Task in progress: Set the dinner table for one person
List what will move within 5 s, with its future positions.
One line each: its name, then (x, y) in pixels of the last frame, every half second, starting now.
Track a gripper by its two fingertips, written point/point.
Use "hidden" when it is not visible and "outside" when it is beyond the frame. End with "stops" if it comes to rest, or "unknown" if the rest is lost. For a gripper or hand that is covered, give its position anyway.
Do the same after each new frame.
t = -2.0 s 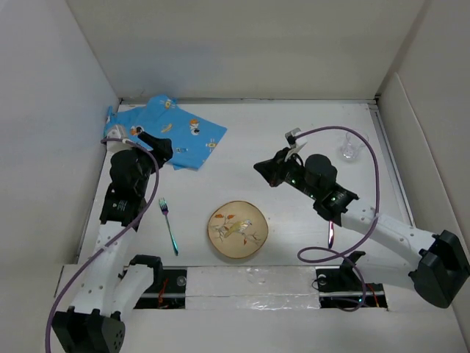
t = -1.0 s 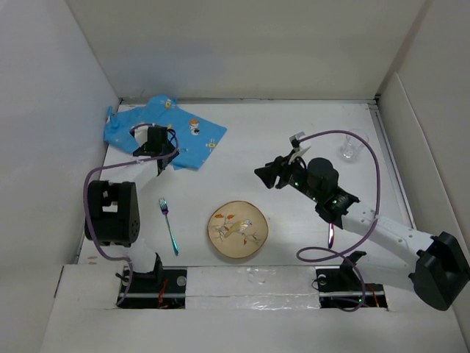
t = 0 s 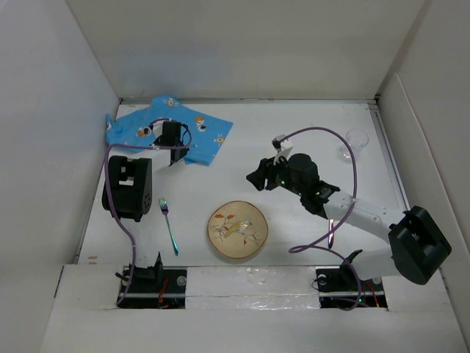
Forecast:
blue patterned placemat: (170, 131) (180, 138) (195, 151) (213, 159) (216, 159) (216, 159) (217, 158) (220, 157) (219, 162) (218, 167) (216, 168)
robot's left gripper: (180, 153)/(182, 152) (227, 163)/(229, 164) (226, 174)/(227, 174) (231, 172)/(250, 172) (210, 109)/(229, 102) (180, 122)/(199, 116) (165, 125)/(184, 120) (175, 125)/(187, 123) (177, 130)/(178, 130) (167, 141)/(168, 140) (164, 145)/(166, 145)
robot's right gripper: (247, 175)/(256, 171) (259, 168)/(271, 166) (270, 162)/(282, 163) (274, 167)/(288, 168) (290, 162)/(303, 164) (290, 160)/(300, 161) (293, 162)/(293, 162) (293, 162)/(293, 162) (296, 150)/(299, 150) (286, 159)/(297, 161) (281, 157)/(285, 157)

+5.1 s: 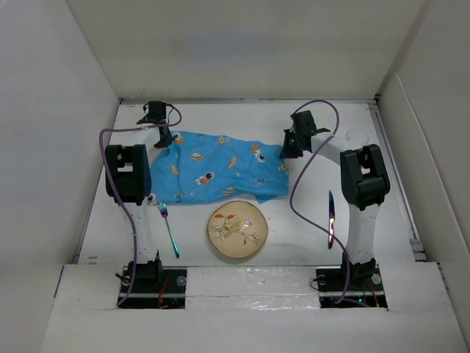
blue patterned placemat: (216, 168) (220, 150) (229, 111) (238, 149) (238, 159) (239, 159) stops
beige bird plate: (237, 229) (237, 229) (237, 229) (237, 229) (237, 229) (237, 229) (237, 229) (237, 229) (237, 229) (236, 229) (226, 193)
robot's left gripper: (164, 145)/(166, 144) (159, 117)/(161, 116) (132, 91)/(134, 90) (163, 111)/(164, 110) (163, 138)/(178, 128) (198, 167)/(215, 162) (196, 184)/(213, 179) (192, 178)/(210, 172) (190, 146)/(200, 145) (185, 155)/(197, 154) (179, 153)/(192, 152)
robot's right gripper: (281, 157)/(281, 157) (290, 137)/(290, 137) (330, 103)/(330, 103) (312, 103)/(312, 103) (293, 111)/(304, 116) (265, 164)/(265, 164) (278, 181)/(279, 181) (279, 172)/(279, 172) (262, 220)/(273, 217) (255, 224)/(258, 223) (250, 208)/(250, 208)

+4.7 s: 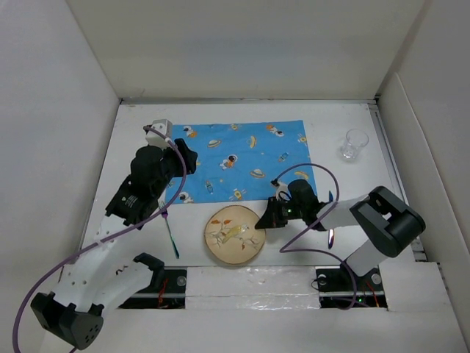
beige bird plate: (235, 235) (220, 168) (230, 162) (238, 160) stops
clear drinking glass: (354, 145) (354, 145) (354, 145) (354, 145) (354, 145) (354, 145) (343, 140) (325, 132) (306, 124) (298, 123) (294, 126)
robot's left gripper: (182, 154)/(195, 153) (178, 153)/(192, 152) (180, 153)/(193, 153) (180, 154)/(194, 153) (180, 154)/(194, 153) (185, 154)/(193, 154) (182, 154)/(196, 154) (182, 157)/(185, 156) stops
robot's right gripper: (256, 227)/(256, 227) (243, 162)/(243, 162) (257, 150)/(257, 150) (257, 159)/(258, 160) (264, 145)/(271, 148) (349, 116)/(358, 121) (347, 132)/(354, 135) (346, 121)/(346, 121) (297, 106)/(297, 106) (289, 120)/(289, 120) (286, 120)/(287, 119)

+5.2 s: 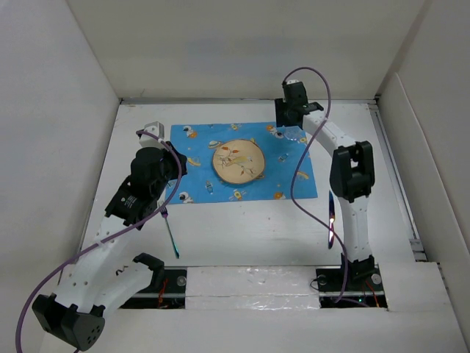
iridescent knife: (331, 219) (331, 219) (331, 219) (331, 219) (331, 219) (331, 219) (321, 219) (308, 220) (304, 220) (297, 223) (286, 230)
robot's left gripper: (182, 157)/(185, 156) (186, 158)/(191, 157) (176, 160)/(184, 161) (162, 164)/(170, 166) (179, 162)/(186, 163) (177, 166)/(185, 168) (177, 167)/(184, 168) (176, 168)/(183, 170) (176, 169)/(183, 171) stops
robot's right gripper: (282, 122)/(293, 121) (318, 153)/(318, 153) (320, 200)/(331, 207) (333, 206)/(344, 213) (333, 188)/(335, 190) (327, 215)/(340, 225) (317, 221)/(320, 223) (302, 225)/(307, 227) (298, 222)/(304, 225) (292, 227)/(294, 228) (285, 234)/(288, 234)

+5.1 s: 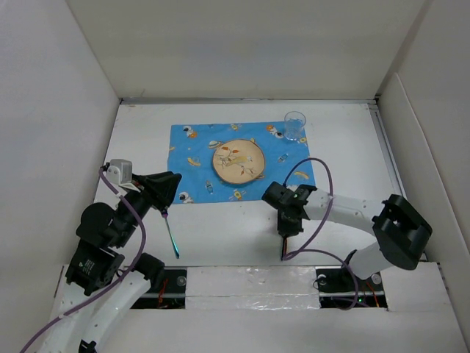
iridescent knife: (285, 231) (283, 210) (275, 165) (281, 158) (281, 161) stops
iridescent fork: (169, 229) (169, 229) (169, 229) (169, 229) (169, 229) (169, 229) (169, 229) (169, 229) (169, 229) (171, 229) (174, 212)
robot's left gripper: (173, 171)/(180, 173) (175, 169)/(182, 170) (178, 168)/(185, 169) (179, 168)/(186, 168) (178, 167)/(186, 168) (174, 169)/(188, 167) (174, 186)/(185, 182) (163, 216)/(173, 211) (160, 224)/(172, 218) (165, 224)/(173, 220) (171, 222)/(173, 221)
robot's right gripper: (285, 235)/(287, 235) (281, 211)/(283, 211) (274, 168)/(276, 168) (283, 161)/(285, 160) (281, 167)/(283, 167) (275, 163)/(285, 163) (277, 169)/(277, 169) (280, 171)/(281, 171) (282, 169)/(283, 169) (287, 167)/(289, 167) (293, 164)/(294, 164)

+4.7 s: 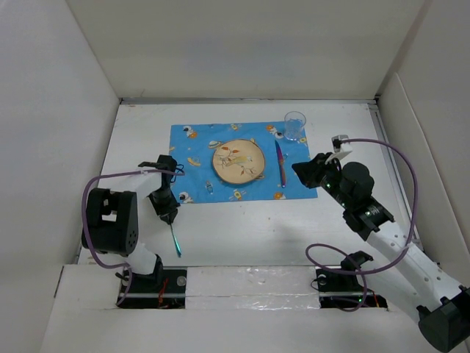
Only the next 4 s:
iridescent fork: (172, 229) (176, 199) (185, 173) (195, 161) (197, 164) stops
robot's left gripper: (168, 222)/(171, 221) (174, 216)/(176, 215) (177, 150)/(179, 150) (200, 149)/(202, 149) (195, 153)/(197, 153) (197, 157)/(199, 158) (193, 156)/(199, 156) (170, 124)/(188, 120) (116, 170)/(140, 161)
robot's right gripper: (292, 164)/(293, 164) (292, 164)/(293, 164) (287, 168)/(288, 168) (282, 172)/(284, 172) (280, 174)/(282, 174) (278, 175)/(280, 175) (277, 176)/(279, 176) (282, 171)/(282, 171) (341, 133)/(356, 131)

